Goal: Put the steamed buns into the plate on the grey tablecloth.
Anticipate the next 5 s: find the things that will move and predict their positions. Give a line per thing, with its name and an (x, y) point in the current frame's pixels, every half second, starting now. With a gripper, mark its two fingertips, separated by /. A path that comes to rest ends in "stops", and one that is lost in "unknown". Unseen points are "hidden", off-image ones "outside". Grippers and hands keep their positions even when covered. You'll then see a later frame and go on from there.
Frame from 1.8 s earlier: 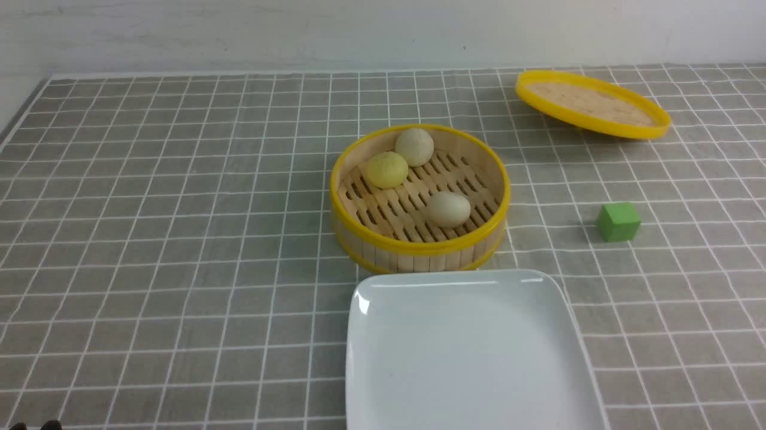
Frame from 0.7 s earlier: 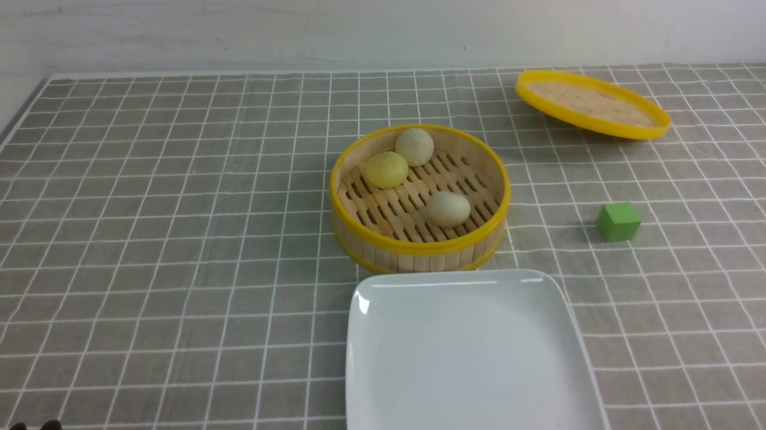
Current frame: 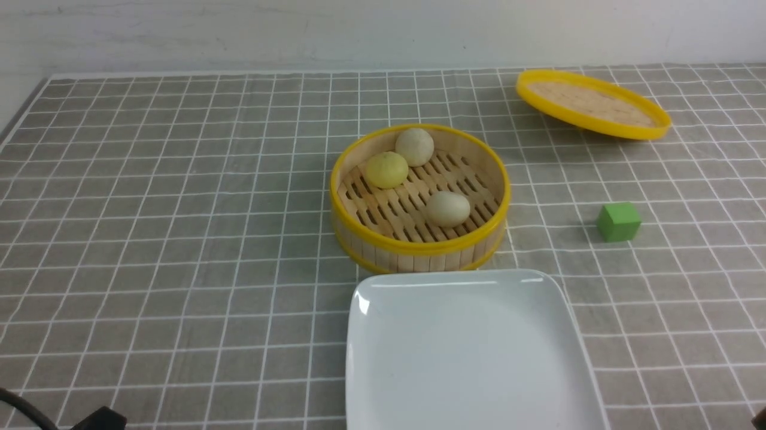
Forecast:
white steamed bun: (449, 209) (449, 209) (449, 209) (449, 209) (454, 201) (479, 219) (543, 344) (535, 400) (541, 410) stops
robot's left gripper: outside/(111, 420) (89, 412)/(93, 398) outside outside/(170, 429) outside/(176, 421) outside/(176, 417) (136, 428)/(169, 414) (126, 408)/(160, 397) (173, 309)/(190, 305) (304, 187)/(314, 186) (358, 155)/(393, 155)
robot's right gripper: (761, 419)/outside outside (674, 365)/(678, 365) (482, 222)/(506, 215) (442, 202)/(463, 194) (486, 146)/(488, 145) (536, 369)/(540, 367) (516, 348)/(547, 333) (663, 316)/(663, 316) (730, 384)/(730, 384) (712, 366)/(713, 366)

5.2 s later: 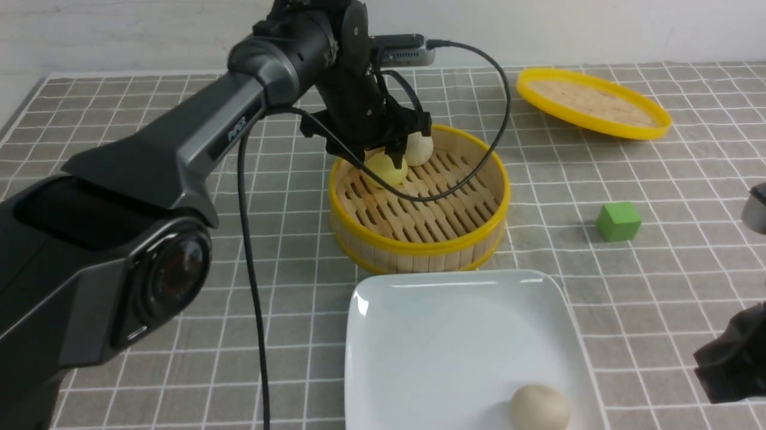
yellow steamed bun: (387, 170) (375, 145) (387, 258) (407, 374) (404, 375) (400, 376) stops
white steamed bun: (414, 147) (414, 147) hidden (414, 147) (413, 148) (412, 149) (409, 150) (400, 151) (402, 177) (443, 295) (463, 343)
robot's left gripper: (364, 160)/(399, 160) (369, 129)/(371, 129) (379, 245)/(382, 246) (400, 357)/(419, 359) (391, 147)/(431, 141) (410, 148)/(443, 145) (404, 159)/(422, 158) (403, 52)/(405, 52) (378, 247)/(381, 248) (451, 332)/(458, 334) (438, 316)/(473, 325)
robot's right gripper: (707, 364)/(708, 364) (707, 359)/(709, 358) (699, 347)/(703, 346) (689, 334)/(694, 332) (688, 329)/(696, 326) (685, 328)/(695, 325) (679, 330)/(691, 327) (675, 326)/(689, 321) (681, 334)/(696, 329) (727, 368)/(744, 363) outside

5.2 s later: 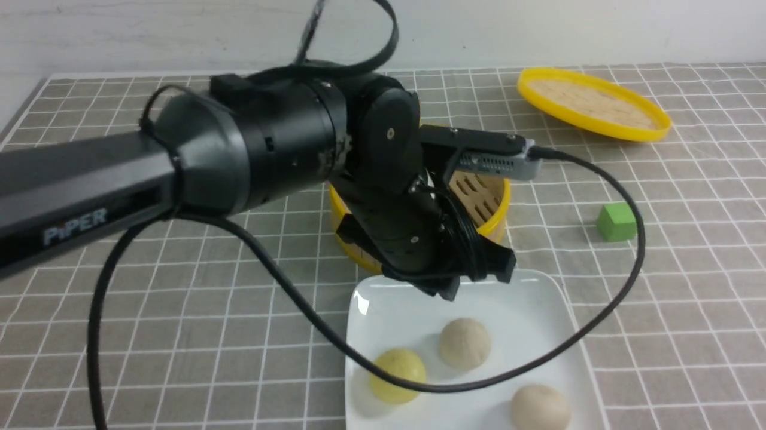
robot's left gripper: (440, 288)/(456, 293) (435, 275)/(436, 276) (414, 280)/(415, 281) (370, 241)/(371, 242) (229, 174)/(231, 176) (216, 345)/(218, 346) (235, 369)/(237, 370) (134, 375)/(138, 376) outside outside outside

